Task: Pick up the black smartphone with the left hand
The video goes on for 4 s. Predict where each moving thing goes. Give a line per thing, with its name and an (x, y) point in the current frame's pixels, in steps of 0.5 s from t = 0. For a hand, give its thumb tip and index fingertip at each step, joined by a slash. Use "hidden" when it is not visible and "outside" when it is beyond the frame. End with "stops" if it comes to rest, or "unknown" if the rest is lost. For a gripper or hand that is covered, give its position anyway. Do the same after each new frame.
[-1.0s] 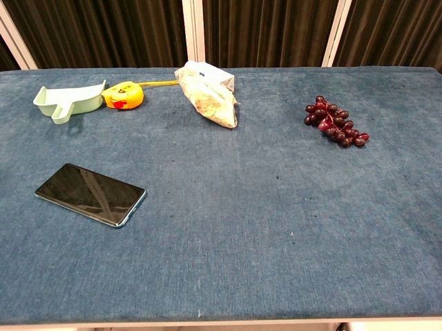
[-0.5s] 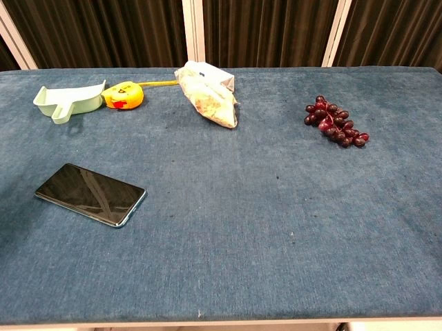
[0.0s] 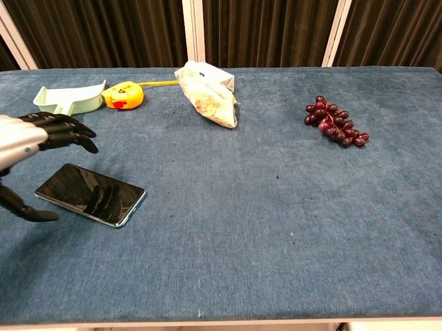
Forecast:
black smartphone with light blue back: (91, 194) (91, 194) (92, 193) (95, 189) (100, 180) (100, 177) (105, 175) (112, 174) (119, 173)
left robot hand: (57, 217)/(96, 152) (76, 216)/(102, 170) (83, 216)/(106, 177) (87, 207)/(109, 177) (88, 179)/(108, 176) (90, 174)/(109, 171) outside outside outside

